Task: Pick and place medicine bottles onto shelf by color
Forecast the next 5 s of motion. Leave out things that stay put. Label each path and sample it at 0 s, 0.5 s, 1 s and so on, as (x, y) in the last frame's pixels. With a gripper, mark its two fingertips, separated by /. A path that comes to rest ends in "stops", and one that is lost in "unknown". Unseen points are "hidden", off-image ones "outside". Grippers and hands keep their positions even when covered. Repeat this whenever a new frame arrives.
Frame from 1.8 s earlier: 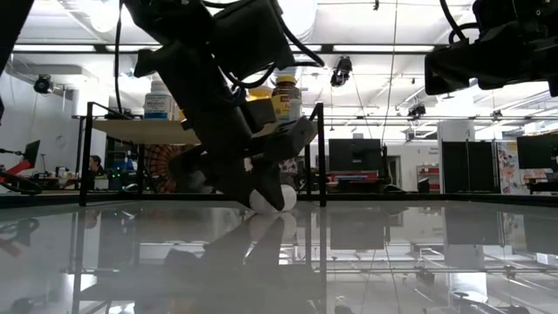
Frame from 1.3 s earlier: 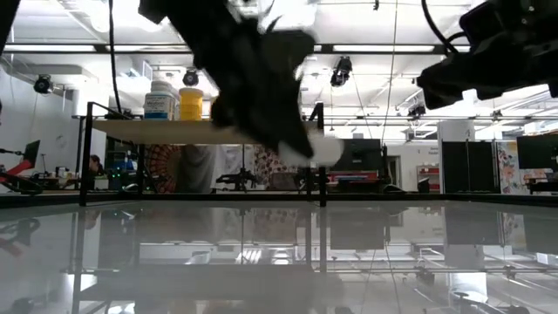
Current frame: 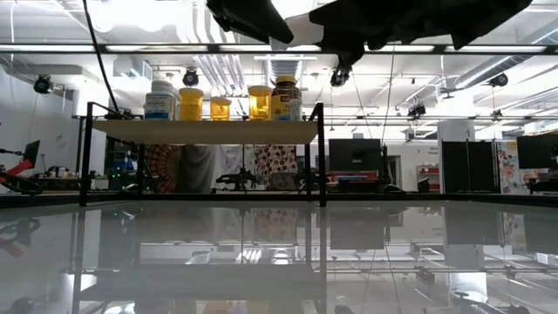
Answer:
white medicine bottle: (296, 32) (296, 34) (307, 28) (321, 19) (329, 13) (329, 13) (330, 13) (334, 14) (255, 21) (218, 43) (216, 80)
robot's left gripper: (286, 45)/(288, 41) (286, 49)/(288, 45) (285, 46)/(288, 39) outside (299, 4)/outside (307, 17)/(316, 2) (309, 13)/(314, 4) (314, 12)/(320, 3) (254, 18)/(256, 14) (214, 45)/(214, 41) (215, 69)/(216, 67)
robot's right gripper: (312, 18)/(302, 33) (308, 25)/(303, 35) (311, 27)/(305, 36) (344, 11)/(337, 19) (342, 10)/(335, 18) (343, 10)/(335, 18) (343, 12)/(335, 21) (355, 8)/(343, 22) (376, 11)/(365, 26) (375, 25)/(364, 40) (373, 31)/(363, 45)

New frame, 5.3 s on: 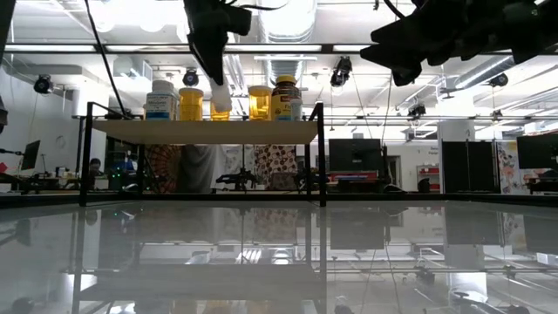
white medicine bottle: (220, 94) (224, 104) (226, 113) (224, 113) (224, 113) (230, 102) (248, 62) (259, 39) (260, 42) (253, 51) (251, 55)
robot's left gripper: (216, 86)/(217, 84) (221, 93)/(222, 91) (220, 100)/(222, 99) (221, 104)/(221, 103) (222, 115)/(222, 115) (226, 110)/(226, 110) (254, 56)/(252, 52) (258, 56)/(257, 51) (258, 57)/(258, 53) (257, 60)/(256, 55) (249, 69)/(248, 66)
robot's right gripper: (372, 35)/(362, 49) (372, 35)/(362, 49) (372, 34)/(362, 49) (372, 34)/(362, 49) (373, 40)/(363, 54) (373, 40)/(363, 54) (353, 26)/(343, 40) (310, 31)/(303, 43) (295, 30)/(292, 49) (261, 37)/(264, 62) (262, 32)/(264, 54)

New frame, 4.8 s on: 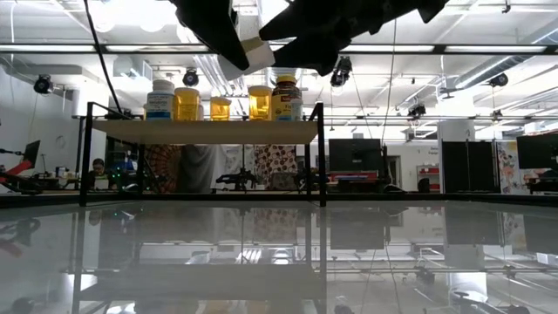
white medicine bottle: (247, 58) (257, 51) (260, 51) (318, 12) hidden hidden hidden hidden (231, 37) (229, 58) (226, 85)
robot's left gripper: (246, 71)/(244, 68) (257, 63)/(256, 59) (260, 61)/(259, 56) (271, 21)/(269, 8) outside outside outside outside (252, 14)/(253, 9) (221, 69)/(222, 67) (223, 98)/(224, 97)
robot's right gripper: (264, 36)/(266, 59) (261, 34)/(263, 50) (265, 40)/(265, 51) outside/(310, 10) outside outside outside outside outside/(346, 10) outside/(349, 21) (360, 4)/(348, 30)

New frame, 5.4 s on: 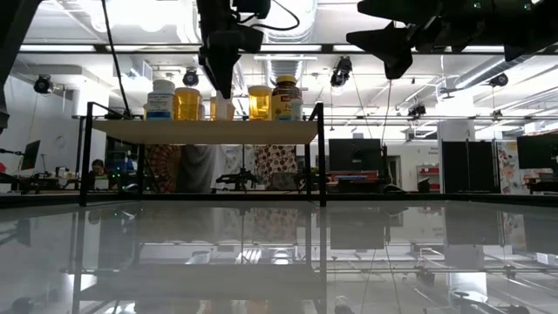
pink medicine bottle: hidden hidden hidden hidden hidden hidden (548, 152) (382, 55) (298, 72) (296, 106) (296, 106)
robot's left gripper: (222, 99)/(225, 98) (220, 93)/(223, 91) (240, 37)/(244, 30) outside outside outside outside outside outside outside outside
robot's right gripper: (360, 7)/(348, 33) (360, 7)/(348, 33) (423, 72)/(415, 101) outside outside outside outside (390, 43)/(390, 53) (304, 63)/(305, 66) (300, 98)/(301, 100) (298, 98)/(300, 101)

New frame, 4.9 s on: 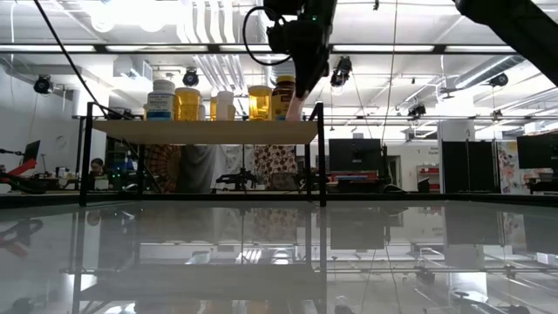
robot's left gripper: outside outside outside outside (135, 15)/(116, 4) (120, 22)/(103, 13) (125, 61)/(111, 57) (125, 94)/(110, 95) (125, 108)/(110, 112) (125, 120)/(108, 126) (124, 128)/(107, 136)
robot's right gripper: (299, 98)/(301, 100) (298, 98)/(299, 101) (297, 98)/(299, 101) (304, 78)/(307, 83) outside (392, 39)/(389, 40) (427, 39)/(425, 40) (428, 40)/(427, 42) (433, 91)/(431, 91) (431, 96)/(430, 97) (430, 99)/(429, 99)

